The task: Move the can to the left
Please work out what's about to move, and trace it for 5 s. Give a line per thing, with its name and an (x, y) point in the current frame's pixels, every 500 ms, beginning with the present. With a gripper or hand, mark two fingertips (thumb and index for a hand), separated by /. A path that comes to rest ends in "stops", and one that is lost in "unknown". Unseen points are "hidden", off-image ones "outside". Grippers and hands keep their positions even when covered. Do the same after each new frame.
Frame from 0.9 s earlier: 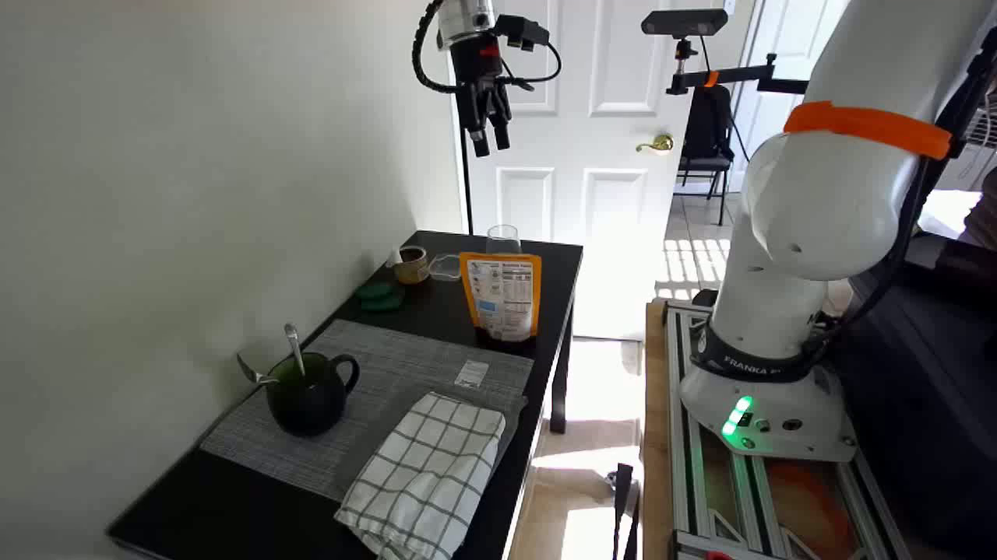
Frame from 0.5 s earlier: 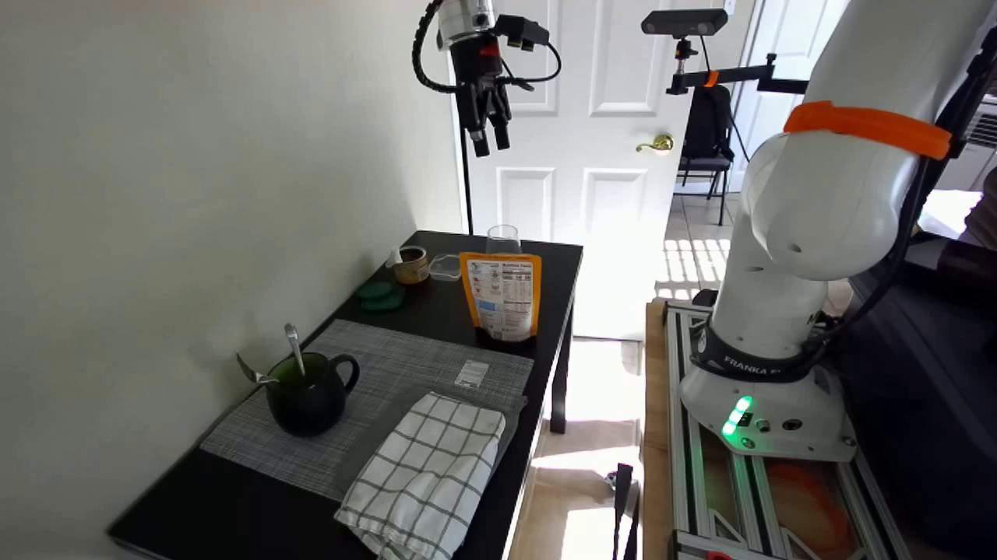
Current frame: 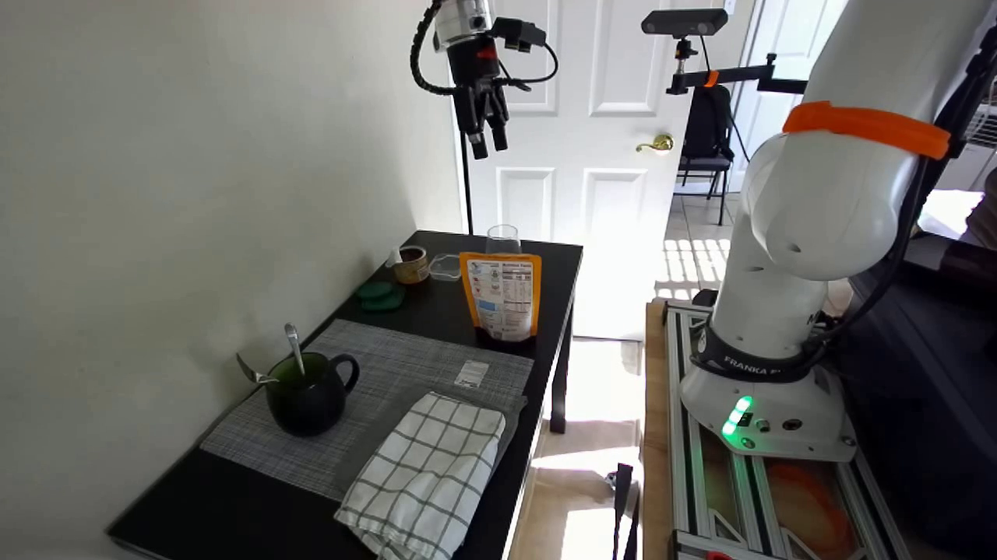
human hand: outside outside (928, 38)/(921, 51) (944, 42)/(930, 54) (942, 76)/(926, 91) (928, 91)/(909, 104) (921, 96)/(904, 109) (923, 104)/(905, 116) (929, 97)/(911, 111) (935, 89)/(917, 105) (939, 84)/(921, 101)
gripper: (502, 150)/(484, 159) (471, 162)/(466, 182) (467, 169)/(462, 190) (418, 167)/(417, 195) (389, 201)/(383, 230) (411, 248)/(403, 275) (430, 244)/(423, 270) (417, 234)/(412, 259) (404, 246)/(401, 268) (398, 259)/(397, 272) (402, 268)/(402, 271)

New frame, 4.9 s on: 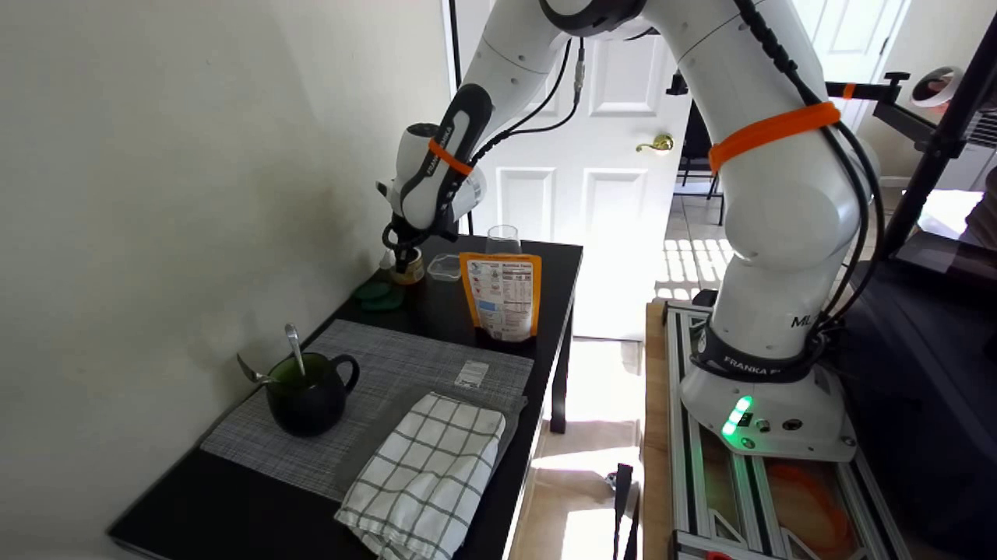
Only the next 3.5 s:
small tan open can: (407, 266) (404, 260) (394, 278) (379, 307) (382, 317) stops
gripper: (401, 268)/(401, 271) (401, 262)/(401, 265) (374, 276)/(374, 279) (352, 312)/(353, 316) (388, 316)/(389, 320) (380, 318)/(380, 323) (367, 295)/(373, 317) (361, 279)/(377, 311)

